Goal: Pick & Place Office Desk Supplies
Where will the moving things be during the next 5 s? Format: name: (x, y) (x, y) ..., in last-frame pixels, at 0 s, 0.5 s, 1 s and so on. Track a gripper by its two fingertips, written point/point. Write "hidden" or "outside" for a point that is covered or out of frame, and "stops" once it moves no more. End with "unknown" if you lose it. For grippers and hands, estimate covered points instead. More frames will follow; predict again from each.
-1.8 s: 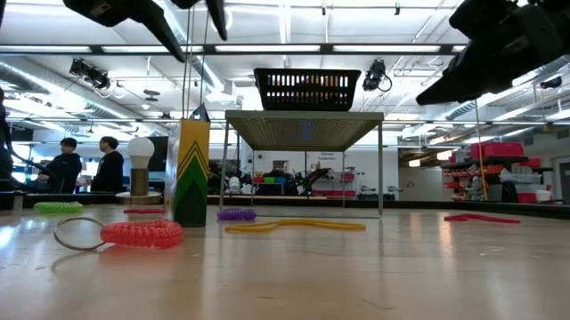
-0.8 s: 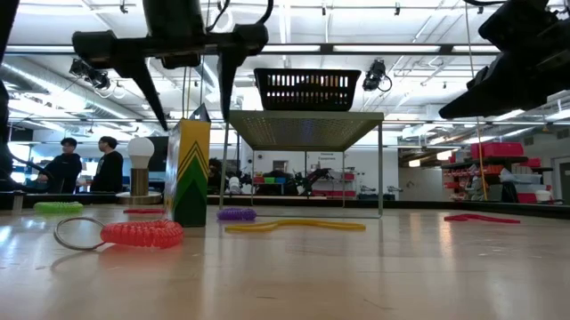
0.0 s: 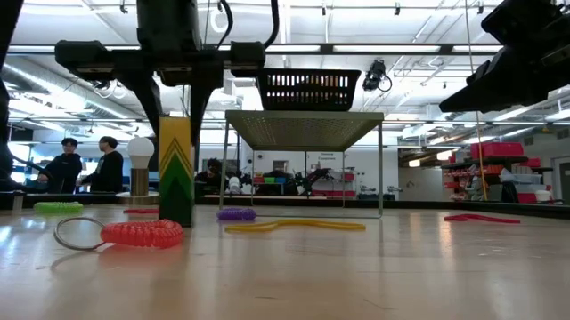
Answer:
yellow and green crayon box: (176, 171) (206, 86) (233, 22) (253, 44) (273, 67) (290, 85) (296, 87) (302, 90) stops
robot's left gripper: (162, 149)/(190, 147) (156, 35)/(173, 32) (233, 25)/(243, 21) (276, 67)/(285, 62) (280, 79)/(290, 74) (271, 84)/(280, 80) (275, 82)/(288, 76) (290, 75)/(309, 63) (284, 47)/(294, 41) (275, 74)/(276, 74) (297, 74)/(297, 74)
robot's right gripper: (443, 106)/(443, 106) (443, 105)/(442, 106) (430, 92)/(430, 92) (431, 93)/(431, 93) (432, 93)/(431, 93) (432, 93)/(431, 93) (431, 90)/(430, 91) stops

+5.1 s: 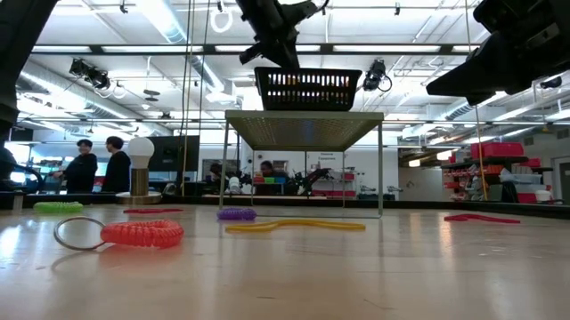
red rubber band: (481, 218) (481, 218) (481, 218) (481, 218) (481, 218) (481, 218) (481, 218) (481, 218) (482, 218) (478, 143) (400, 40)
robot's left gripper: (298, 72)/(298, 72) (282, 30)/(282, 29) (246, 56)/(246, 55) (238, 71)/(238, 71) stops
robot's right gripper: (430, 88)/(430, 88) (430, 87)/(429, 87) (444, 105)/(443, 106) (464, 124)/(465, 128) (447, 112)/(451, 118) (476, 106)/(479, 109) (491, 137)/(494, 138) (483, 213)/(489, 210) (474, 220)/(478, 219) (477, 148)/(477, 148) (388, 7)/(388, 7)

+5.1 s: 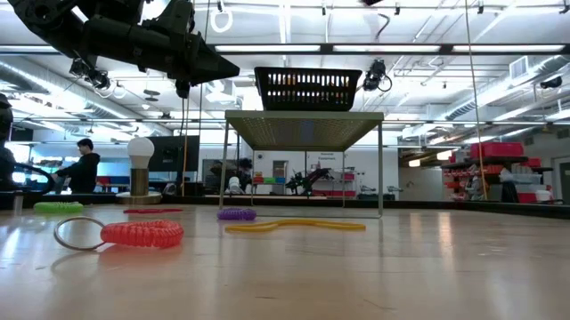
red rubber band: (381, 20) (319, 67) hidden hidden hidden hidden hidden hidden hidden hidden hidden
robot's left gripper: (238, 72)/(239, 71) (238, 72)/(239, 71) (238, 72)/(239, 71) (239, 71)/(239, 70) (242, 56)/(242, 55) (241, 52)/(242, 49) (204, 59)/(204, 58) (124, 127)/(126, 125) (91, 157)/(93, 157) (57, 194)/(53, 197) (60, 207)/(58, 209)
robot's right gripper: (368, 5)/(368, 5) (312, 70)/(312, 70) (302, 98)/(306, 98) (354, 63)/(356, 65) (393, 84)/(393, 84) (388, 76)/(388, 77) stops

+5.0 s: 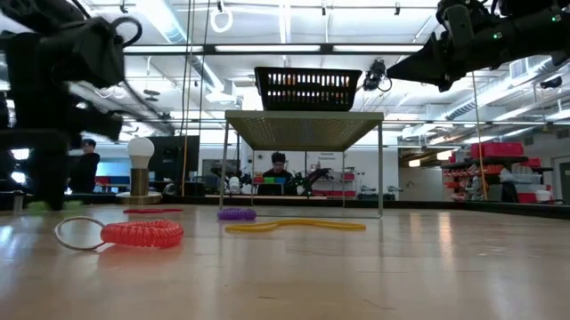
green coil keychain: (54, 207) (175, 94) (273, 77) (290, 74) (305, 72) hidden hidden hidden hidden hidden hidden
robot's left gripper: (60, 207)/(58, 209) (175, 91)/(175, 91) (264, 67)/(265, 67) (281, 41)/(281, 41) (300, 75)/(300, 74) (269, 68)/(268, 63) (229, 77)/(229, 77) (198, 136)/(198, 135) (218, 116)/(218, 115) stops
robot's right gripper: (387, 73)/(387, 73) (387, 73)/(387, 73) (387, 69)/(387, 69) (386, 68)/(386, 68) (386, 67)/(386, 68) (386, 67)/(386, 67) (385, 65)/(385, 66) (380, 64)/(379, 64) (352, 103)/(353, 112) (324, 178)/(329, 179) (313, 227)/(317, 224)

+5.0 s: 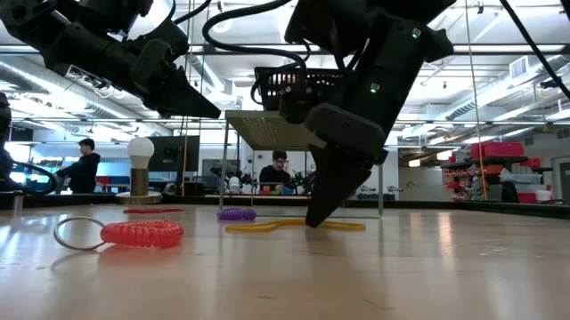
yellow rubber band: (295, 226) (280, 186) (310, 89) (324, 76) hidden (301, 76) (299, 58) hidden hidden hidden hidden
robot's left gripper: (218, 115)/(218, 115) (218, 116)/(218, 115) (217, 117)/(218, 116) (218, 116)/(218, 115) (219, 115)/(219, 114) (219, 115)/(219, 114) (219, 115)/(219, 114) (219, 114)/(219, 113) (219, 114)/(219, 113) (219, 112)/(219, 111) (186, 112)/(186, 112)
robot's right gripper: (313, 227)/(317, 224) (307, 163)/(307, 163) (299, 2)/(299, 2) (316, 67)/(316, 67) (310, 104)/(310, 104) (303, 72)/(303, 72) (300, 42)/(300, 42) (306, 78)/(306, 78) (300, 99)/(302, 99) (314, 67)/(323, 72) (362, 52)/(362, 53)

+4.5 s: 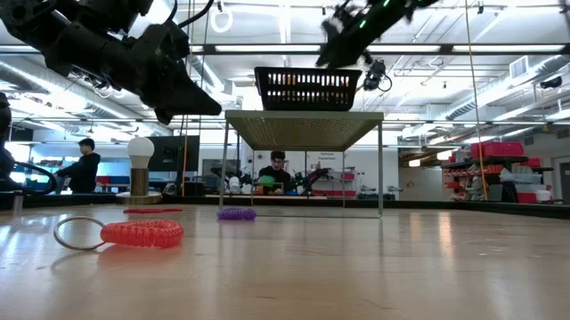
red coil keychain: (130, 234) (130, 234) (130, 234) (130, 234) (126, 227) (166, 181) (241, 101) (297, 52) (290, 90) (293, 96) (293, 96)
robot's left gripper: (219, 112)/(219, 111) (186, 112)/(186, 112) (157, 177)/(150, 172) (161, 228)/(142, 228) (166, 240)/(154, 242) (178, 147)/(177, 147) (269, 2)/(269, 1) (288, 47)/(289, 47) (277, 73)/(282, 69) (230, 84)/(234, 81) (159, 161)/(162, 161)
robot's right gripper: (314, 67)/(323, 72) (362, 52)/(362, 53) (377, 59)/(377, 59) stops

